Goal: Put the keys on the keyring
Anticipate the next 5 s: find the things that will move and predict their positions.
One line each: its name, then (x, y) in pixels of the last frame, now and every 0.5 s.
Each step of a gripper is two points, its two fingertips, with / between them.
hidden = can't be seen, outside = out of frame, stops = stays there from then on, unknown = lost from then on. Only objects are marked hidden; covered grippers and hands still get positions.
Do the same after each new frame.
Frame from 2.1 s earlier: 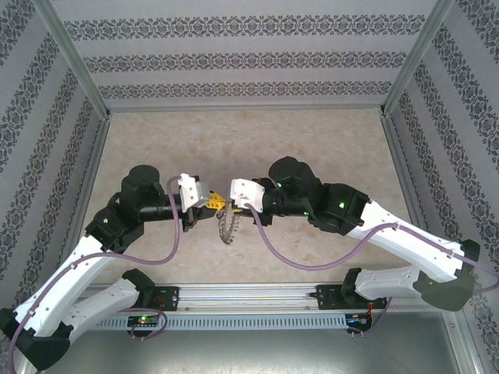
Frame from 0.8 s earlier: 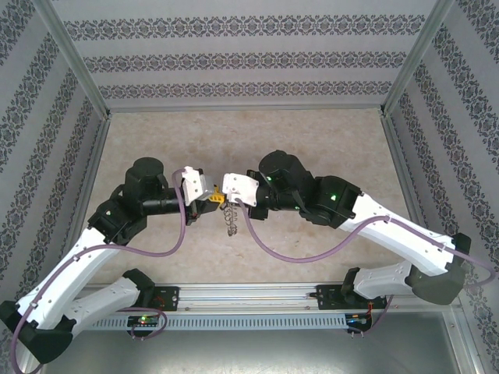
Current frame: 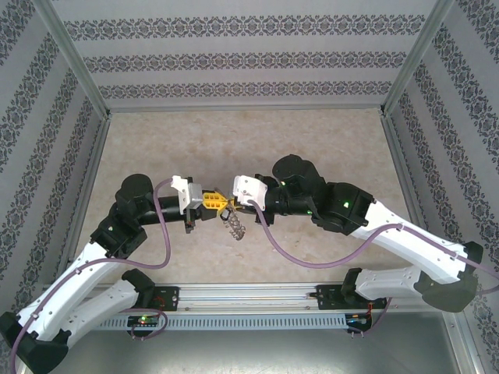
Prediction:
robot's left gripper: (228, 203)/(228, 203) (228, 197)/(228, 198) (229, 202)/(229, 202) (230, 200)/(231, 201) (229, 195)/(229, 195) (231, 198)/(231, 199) (232, 199)/(232, 199) (230, 193)/(231, 198) (230, 200)/(230, 200) stops

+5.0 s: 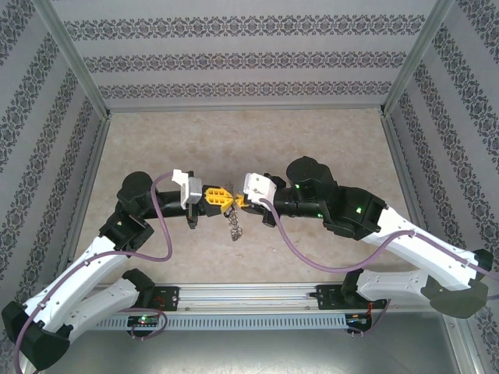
robot's right gripper: (237, 200)/(237, 199) (236, 197)/(236, 197) (237, 198)/(237, 197) (238, 201)/(240, 195) (241, 195)/(242, 194) (240, 196)/(241, 193) (243, 203)/(247, 191) (239, 200)/(242, 188) (235, 199)/(236, 195) (235, 202)/(237, 194) (236, 201)/(236, 200)

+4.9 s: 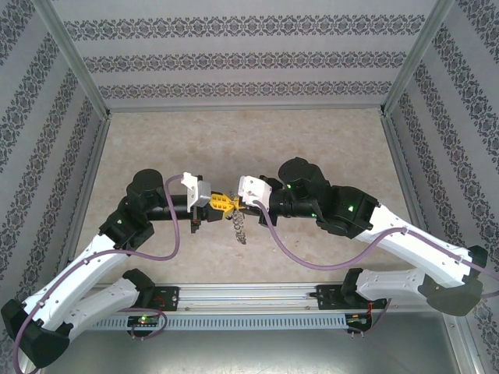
robot's left gripper: (234, 206)/(234, 207) (234, 199)/(234, 199) (231, 202)/(231, 202) (233, 203)/(233, 204) (233, 206)/(233, 206) (233, 203)/(233, 206) (232, 195)/(233, 201) (233, 198)/(233, 199) stops
robot's right gripper: (236, 202)/(236, 201) (236, 197)/(236, 196) (239, 209)/(240, 200) (240, 209)/(241, 198) (237, 206)/(239, 197) (237, 203)/(238, 202) (238, 199)/(238, 198) (237, 197)/(237, 196) (239, 203)/(241, 196) (239, 201)/(240, 196) (244, 207)/(247, 195)

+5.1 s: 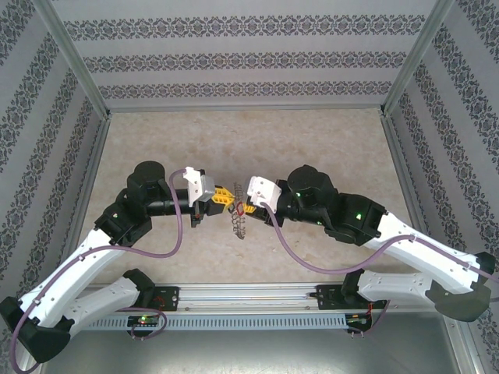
metal disc with keyrings: (239, 211) (237, 215) (236, 218) (234, 214) (238, 218) (238, 216) (238, 219) (237, 220) stops
robot's right gripper: (244, 204)/(248, 192) (238, 205)/(241, 193) (238, 214)/(241, 201) (233, 209)/(234, 207) (240, 203)/(241, 202) (240, 205)/(240, 203) (239, 205)/(240, 203) (240, 206)/(240, 204) (241, 206)/(241, 204) (239, 209)/(239, 207) (238, 211)/(238, 209)

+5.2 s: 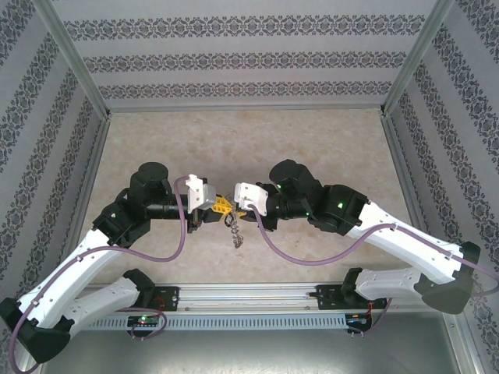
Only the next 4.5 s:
metal disc with keyrings: (234, 221) (234, 221) (234, 220) (235, 220) (235, 208) (240, 191) (250, 195) (258, 197) stops
key with black tag: (228, 220) (228, 219) (228, 218) (228, 217) (230, 206) (233, 191) hidden (255, 204) stops
robot's left gripper: (232, 209)/(232, 209) (232, 209)/(232, 209) (232, 208)/(233, 208) (232, 208)/(232, 208) (228, 196)/(232, 211) (200, 191)/(217, 207) (196, 185)/(217, 201) (194, 177)/(219, 192) (151, 171)/(180, 172) (142, 180)/(169, 178)
robot's right gripper: (237, 211)/(238, 210) (236, 214)/(236, 212) (237, 211)/(237, 209) (239, 208)/(239, 207) (239, 192)/(239, 190) (234, 182)/(234, 181) (243, 196)/(244, 195) (254, 202)/(273, 187) (323, 187)/(351, 185) (323, 180)/(349, 180)

